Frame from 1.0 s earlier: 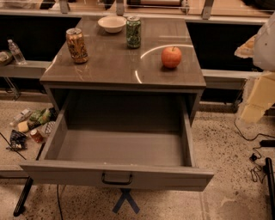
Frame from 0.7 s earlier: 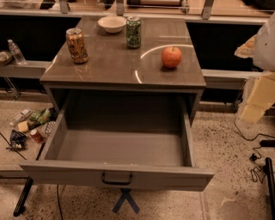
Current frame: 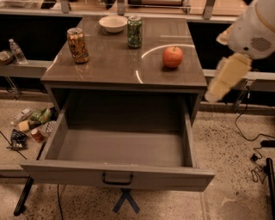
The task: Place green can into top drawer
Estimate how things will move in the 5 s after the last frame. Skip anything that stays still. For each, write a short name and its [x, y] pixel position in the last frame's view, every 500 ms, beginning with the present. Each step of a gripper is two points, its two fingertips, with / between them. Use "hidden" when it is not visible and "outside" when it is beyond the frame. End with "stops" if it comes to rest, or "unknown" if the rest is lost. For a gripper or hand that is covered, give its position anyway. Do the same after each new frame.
green can: [134, 32] [134, 32] [134, 32] [134, 32] [134, 32] [134, 32] [134, 32] [134, 32] [134, 32] [133, 33] [144, 30]
robot gripper: [209, 100]/[217, 40] [193, 88]/[208, 36] [176, 76]/[200, 33] [160, 64]/[188, 30] [143, 55]/[170, 27] [129, 44]/[156, 23] [123, 37]/[147, 20] [121, 32]/[142, 19] [119, 27]/[136, 17] [124, 28]/[131, 19] [134, 26]/[143, 14]

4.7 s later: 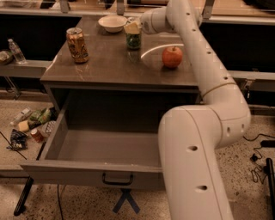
green can: [134, 34] [149, 29] [158, 31] [165, 36] [164, 55] [159, 80] [154, 106] [147, 120] [140, 130] [138, 137] [139, 140]
robot gripper: [125, 29]/[132, 19] [139, 24]/[148, 12] [149, 26]/[160, 10] [156, 31]/[170, 12] [154, 50]/[169, 31] [148, 77]/[163, 59] [143, 103]/[157, 86] [137, 119]/[149, 103] [131, 130]/[141, 113] [124, 141]/[139, 117] [131, 135]/[149, 108]

